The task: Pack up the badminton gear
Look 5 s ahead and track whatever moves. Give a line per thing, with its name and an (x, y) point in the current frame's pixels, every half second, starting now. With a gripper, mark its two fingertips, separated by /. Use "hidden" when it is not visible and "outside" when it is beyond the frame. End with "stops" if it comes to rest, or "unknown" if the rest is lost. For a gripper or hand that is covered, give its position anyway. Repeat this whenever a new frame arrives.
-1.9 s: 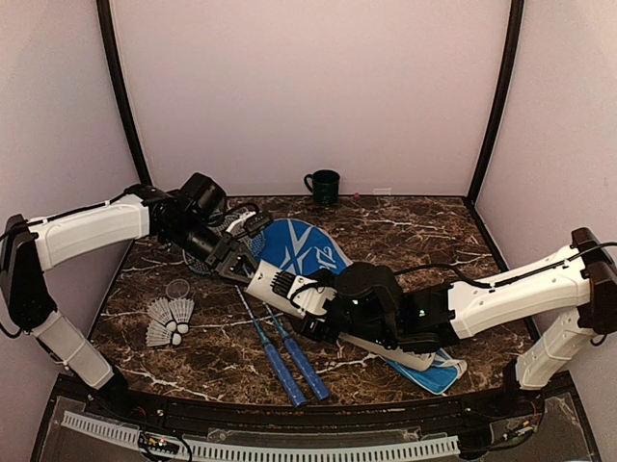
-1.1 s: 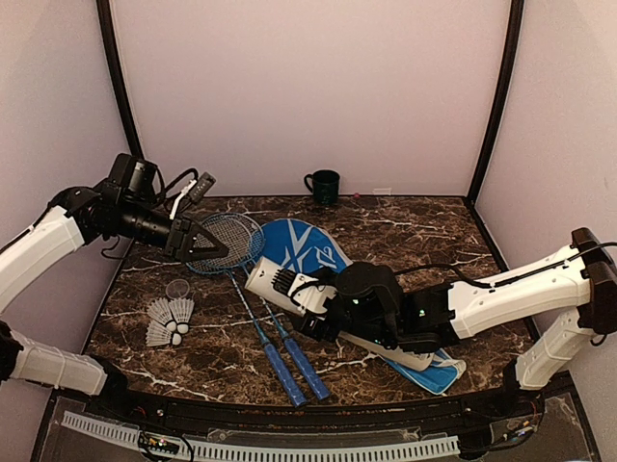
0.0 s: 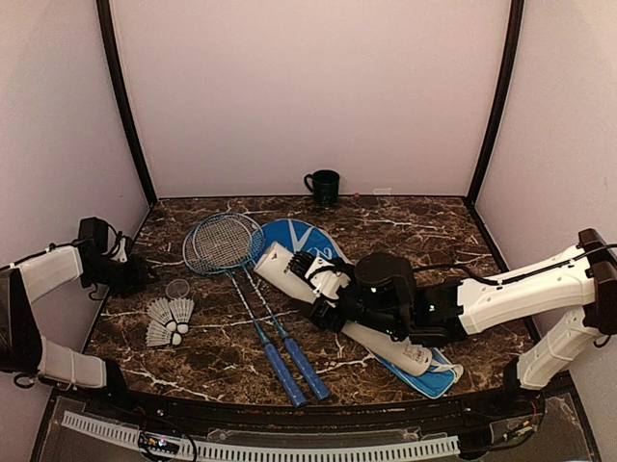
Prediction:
white shuttlecock: (163, 314) (163, 314) (163, 314) (166, 317) (167, 319) (161, 303) (154, 277) (168, 257) (198, 241) (221, 232) (241, 239)
white shuttlecock: (181, 315) (181, 315) (181, 315) (191, 315) stops
robot's left gripper: (145, 287)/(159, 277) (153, 295)/(165, 285) (155, 300)/(165, 292) (165, 304)/(170, 300) (169, 303)/(170, 302) (164, 287)/(165, 286) (153, 257)/(154, 256) (170, 236)/(171, 236) (199, 219)/(200, 219) (220, 211)/(220, 210) (240, 216)/(240, 216)

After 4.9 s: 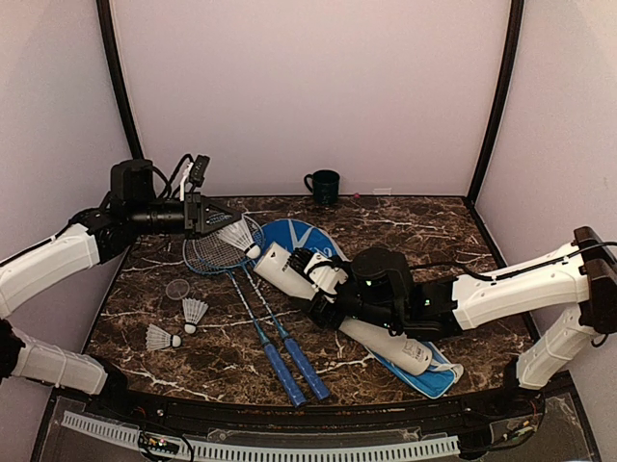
white shuttlecock: (240, 238) (248, 245) (256, 251) (261, 255) hidden hidden hidden hidden hidden hidden hidden
robot's left gripper: (239, 216)/(240, 216) (247, 226)/(247, 225) (260, 232)/(260, 231) (263, 242)/(263, 241) (272, 253)/(272, 253) (277, 262)/(277, 262) (284, 270)/(284, 270) (275, 268)/(277, 267) (242, 246)/(247, 245) (185, 262)/(202, 255) (136, 304)/(154, 286)

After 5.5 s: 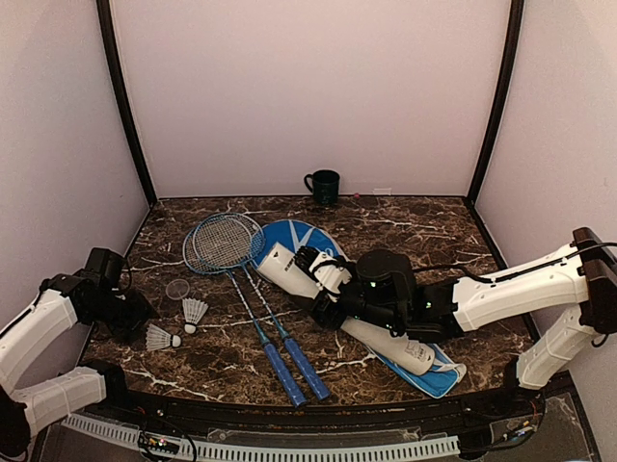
white shuttlecock: (162, 339) (165, 344) (166, 345) (159, 286) (196, 240) (228, 222) (237, 232) (245, 244) (254, 257) hidden hidden
robot's left gripper: (144, 333)/(159, 315) (155, 341)/(161, 333) (159, 337)/(161, 334) (152, 286)/(153, 285) (194, 222)/(195, 222) (227, 215)/(227, 215) (233, 229)/(233, 229) (245, 246)/(245, 246) (255, 258)/(254, 258) (260, 265)/(259, 265) (271, 277)/(270, 277)
robot's right gripper: (293, 296)/(312, 268) (292, 296)/(312, 268) (292, 296)/(312, 268) (292, 296)/(312, 268) (292, 296)/(312, 269) (292, 297)/(311, 269) (291, 299)/(310, 271) (289, 300)/(307, 272) (286, 299)/(304, 271) (285, 300)/(303, 271) (282, 305)/(299, 276)

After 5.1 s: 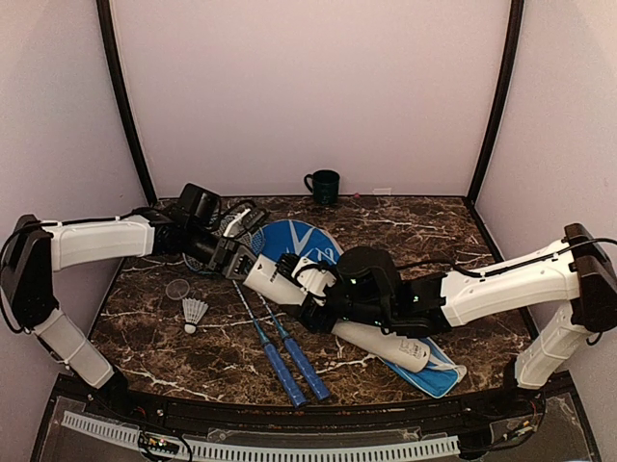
white shuttlecock tube: (339, 314) (342, 315) (350, 316) (356, 315) (357, 315) (359, 316) (361, 317) stops
robot's left gripper: (272, 279)/(272, 279) (277, 280)/(276, 280) (276, 280)/(273, 280) (252, 246)/(252, 251) (222, 240)/(234, 245) (198, 279)/(214, 276) (201, 299)/(216, 296) (201, 292)/(216, 289) (198, 290)/(216, 288) (193, 295)/(213, 294) (193, 305)/(206, 304)
robot's right gripper: (282, 306)/(299, 276) (282, 306)/(299, 277) (283, 304)/(301, 275) (284, 299)/(302, 271) (285, 299)/(304, 271) (286, 299)/(305, 270) (289, 301)/(309, 272) stops

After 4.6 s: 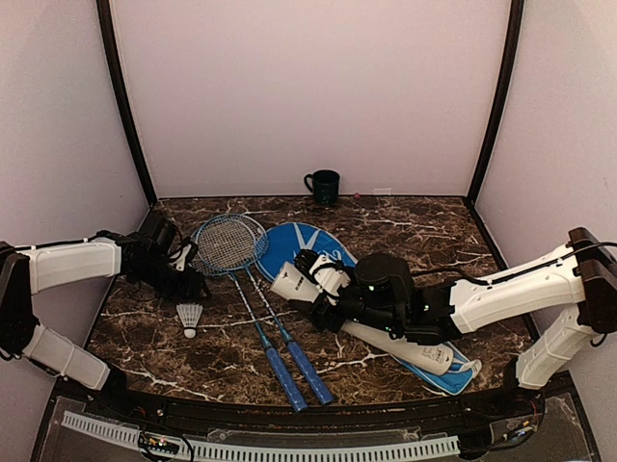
white shuttlecock tube: (363, 319) (363, 319) (363, 319) (363, 319) (363, 319) (362, 320) (362, 320) (362, 320) (362, 321) (357, 326) (352, 332)
white shuttlecock: (190, 319) (187, 327) (186, 332) (186, 338) (188, 326) (195, 303) (210, 261) (227, 232) (243, 235) (250, 245) (248, 255)
robot's left gripper: (192, 298)/(211, 297) (193, 308)/(205, 307) (192, 316)/(203, 314) (194, 322)/(197, 322) (197, 317)/(198, 316) (198, 284)/(199, 284) (207, 240)/(207, 240) (226, 212)/(227, 212) (237, 215)/(238, 215) (247, 226)/(248, 226) (253, 240)/(253, 240)
robot's right gripper: (291, 301)/(311, 274) (291, 302)/(310, 274) (291, 302)/(310, 274) (291, 302)/(310, 274) (290, 302)/(310, 275) (290, 303)/(309, 275) (290, 303)/(309, 275) (290, 301)/(310, 275) (287, 301)/(309, 275) (282, 296)/(305, 272) (276, 287)/(300, 264)

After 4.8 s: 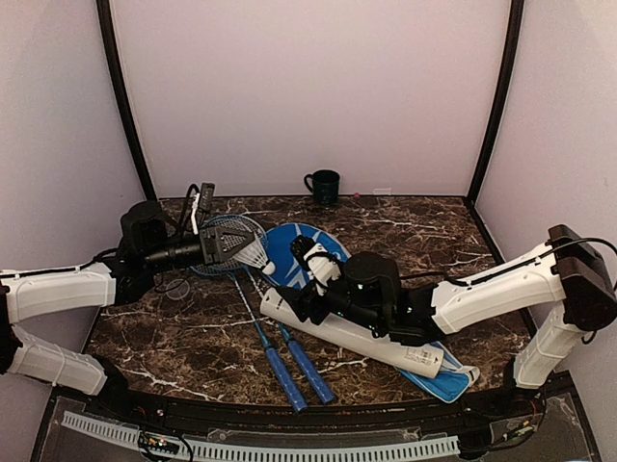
white shuttlecock tube: (352, 332) (352, 332) (352, 332) (352, 332) (353, 331) (356, 323) (353, 305) (337, 292) stops
white shuttlecock: (255, 255) (241, 255) (219, 253) (219, 253) (219, 254) (222, 252) (232, 248) (235, 223) (237, 218) (239, 215) (240, 211)
blue racket cover: (355, 302) (355, 302) (355, 302) (355, 302) (355, 302) (354, 302) (350, 300) (337, 295) stops
robot's left gripper: (253, 237)/(253, 237) (239, 236)/(240, 235) (219, 235)/(219, 234) (218, 235)/(219, 235) (218, 238)/(219, 237) (218, 235)/(219, 234) (227, 228)/(228, 228) (230, 203)/(230, 203) (224, 193)/(224, 193) (236, 197)/(236, 196) (235, 192)/(235, 192)
robot's right gripper: (277, 289)/(301, 266) (276, 293)/(302, 265) (288, 322)/(312, 287) (307, 337)/(326, 304) (308, 334)/(322, 308) (311, 322)/(325, 297) (309, 298)/(326, 274) (292, 283)/(313, 258) stops

